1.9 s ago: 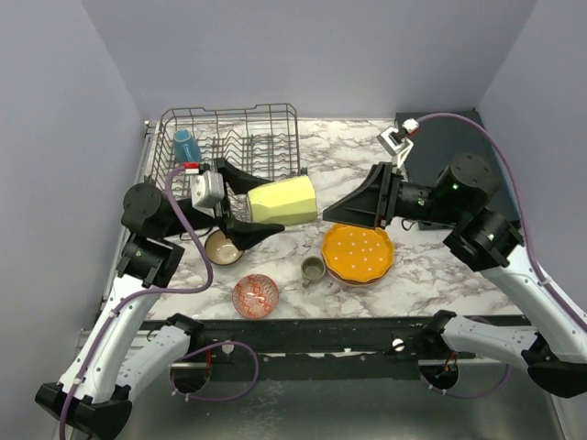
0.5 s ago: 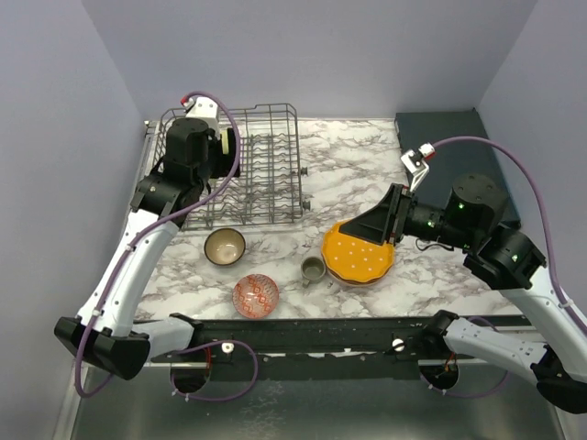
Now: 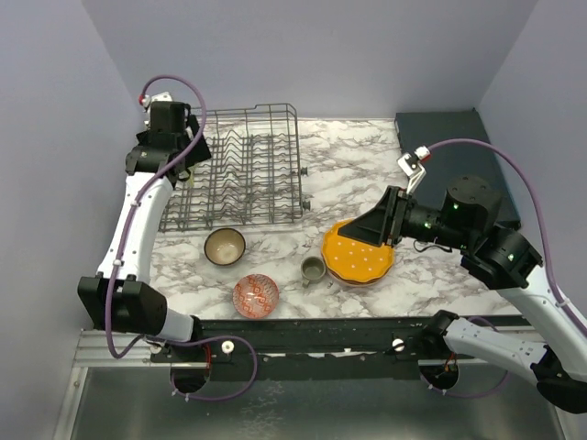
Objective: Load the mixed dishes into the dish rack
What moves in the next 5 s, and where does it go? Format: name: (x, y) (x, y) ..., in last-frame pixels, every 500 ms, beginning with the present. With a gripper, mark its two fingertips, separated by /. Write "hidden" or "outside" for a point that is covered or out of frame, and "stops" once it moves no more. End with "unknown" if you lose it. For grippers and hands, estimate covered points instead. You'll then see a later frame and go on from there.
yellow-green mug: (185, 167) (175, 179) (179, 178) (181, 176) (182, 175) (181, 174) (179, 171) (177, 170) (176, 170) hidden (175, 170)
robot's left gripper: (170, 161)/(200, 151) (160, 183)/(182, 165) (165, 182)/(185, 164) (169, 181)/(187, 163) (170, 180)/(188, 162) (169, 179)/(188, 163) (167, 177)/(189, 159) (165, 169)/(189, 150) (175, 172)/(203, 156) (196, 198)/(225, 186) (198, 220)/(225, 207)
robot's right gripper: (339, 230)/(345, 229) (333, 229)/(339, 229) (332, 234)/(339, 234) (330, 236)/(338, 236) (330, 236)/(338, 236) (329, 236)/(337, 236) (329, 238)/(339, 238) (330, 238)/(342, 238) (337, 240)/(352, 240) (343, 242)/(361, 241) (333, 235)/(353, 234)

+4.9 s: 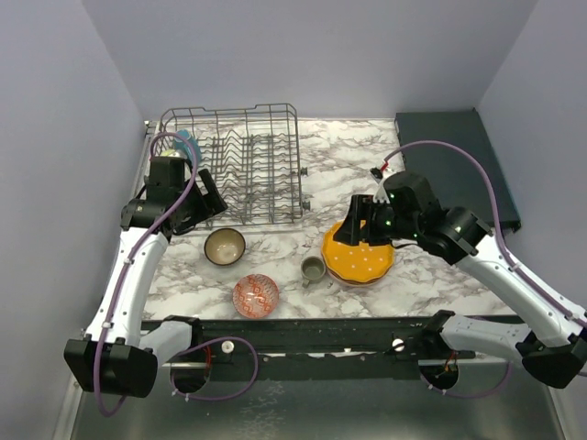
robot's left gripper: (198, 218)/(225, 205) (205, 233)/(232, 220) (247, 247)/(272, 241) (278, 265)/(303, 264) (290, 268)/(308, 268) (299, 267)/(301, 267) (302, 265)/(303, 265) stops
robot's right gripper: (335, 236)/(354, 236) (330, 242)/(348, 241) (334, 252)/(352, 251) (339, 258)/(356, 257) (341, 259)/(358, 259) (342, 261)/(359, 261) (338, 260)/(354, 260) (329, 260)/(345, 260) (320, 263)/(334, 263) (319, 267)/(328, 267) (322, 268)/(326, 268)

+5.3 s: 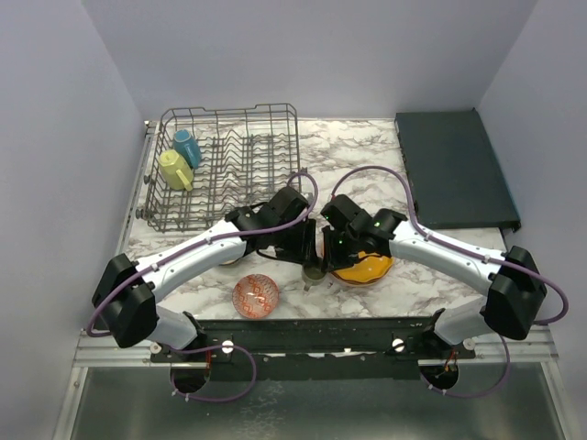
small grey mug: (314, 271) (317, 271) (327, 264) (328, 251) (324, 244) (317, 243) (309, 239) (305, 237) (300, 235) stops
robot's left gripper: (304, 261)/(318, 262) (303, 255)/(320, 256) (296, 236)/(318, 235) (302, 232)/(316, 225) (303, 229)/(306, 216) (303, 231)/(304, 218) (302, 234)/(301, 222) stops
robot's right gripper: (323, 270)/(327, 270) (330, 270)/(331, 270) (339, 267)/(341, 267) (340, 244)/(341, 244) (332, 239)/(333, 238) (325, 233)/(325, 232) (318, 229)/(318, 228) (313, 226)/(313, 225) (308, 225)/(308, 224) (308, 223)/(308, 222) (313, 228)/(317, 219)

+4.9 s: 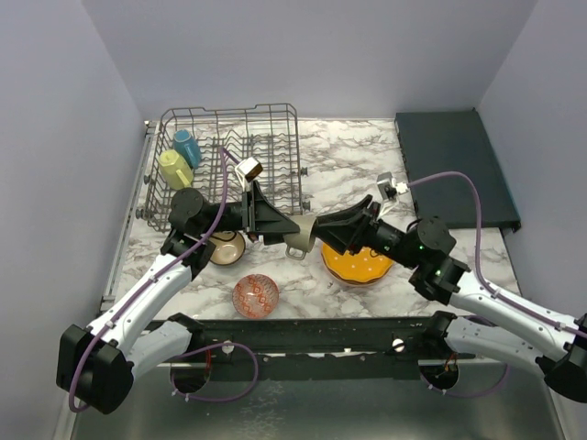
small grey mug: (300, 234) (304, 230) (298, 213) (253, 196) (210, 194) (187, 193) (179, 191) (177, 197) (176, 203) stops
robot's left gripper: (302, 233)/(299, 225) (303, 230)/(303, 221) (291, 212)/(303, 205) (240, 191)/(262, 188) (191, 193)/(214, 186) (171, 197)/(192, 187) (165, 193)/(184, 183) (163, 197)/(181, 186) (164, 205)/(182, 195) stops
robot's right gripper: (310, 226)/(314, 219) (336, 232)/(343, 222) (340, 236)/(348, 228) (338, 242)/(348, 235) (336, 242)/(346, 234) (338, 245)/(349, 236) (342, 247)/(352, 237) stops

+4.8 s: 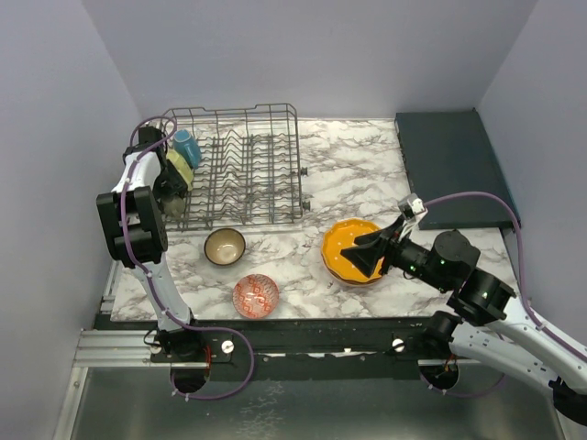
yellow-green mug: (175, 170) (175, 170) (175, 170) (175, 170) hidden hidden (175, 170) (175, 170) (175, 172) (187, 174) (211, 171)
wire dish rack: (227, 168) (227, 168) (227, 168) (227, 168) (227, 168) (227, 168) (227, 168) (227, 167) (230, 167) (241, 167) (265, 166)
blue mug: (187, 148) (187, 148) (187, 148) (187, 148) (187, 148) (187, 148) (187, 148) (186, 149) (186, 151) (195, 152) (219, 150)
robot's left gripper: (161, 208)/(179, 197) (158, 206)/(182, 191) (155, 202)/(181, 185) (164, 199)/(192, 183) (187, 198)/(217, 185) (213, 215)/(240, 205) (220, 224)/(245, 216) stops
robot's right gripper: (341, 249)/(354, 238) (340, 250)/(354, 239) (338, 242)/(355, 232) (329, 232)/(350, 224) (307, 210)/(331, 204) (293, 187)/(315, 183) (298, 185)/(314, 183) (300, 185)/(305, 184) (304, 181)/(304, 181) (318, 179)/(318, 179) (341, 181)/(341, 181)

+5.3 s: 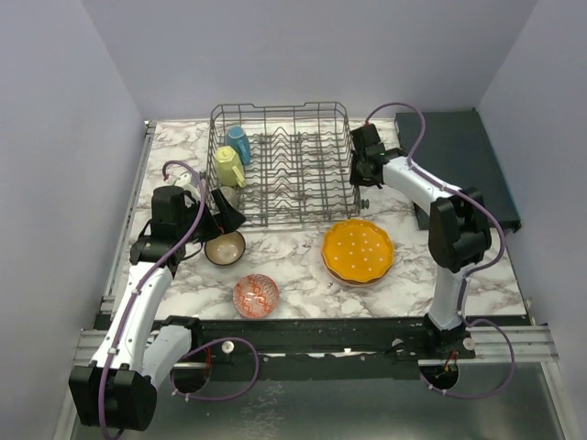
dark-rimmed beige bowl: (225, 247) (225, 247) (225, 247) (225, 247) (225, 247) (225, 247) (225, 247) (227, 245) (232, 239) (243, 224) (256, 216)
robot's left gripper: (219, 225)/(244, 217) (218, 226)/(244, 217) (218, 228)/(244, 218) (210, 232)/(236, 219) (195, 249)/(219, 226) (198, 265)/(219, 241) (207, 268)/(220, 253) (217, 261)/(218, 260) (218, 253)/(220, 252) (231, 236)/(232, 235) (247, 225)/(249, 224)
robot's right gripper: (358, 183)/(358, 183) (358, 180)/(365, 182) (359, 168)/(372, 171) (364, 153)/(379, 156) (364, 165)/(378, 168) (364, 174)/(378, 176) (362, 176)/(376, 178) (361, 179)/(374, 182) (358, 181)/(372, 183) (341, 194)/(355, 195) (316, 212)/(327, 214)

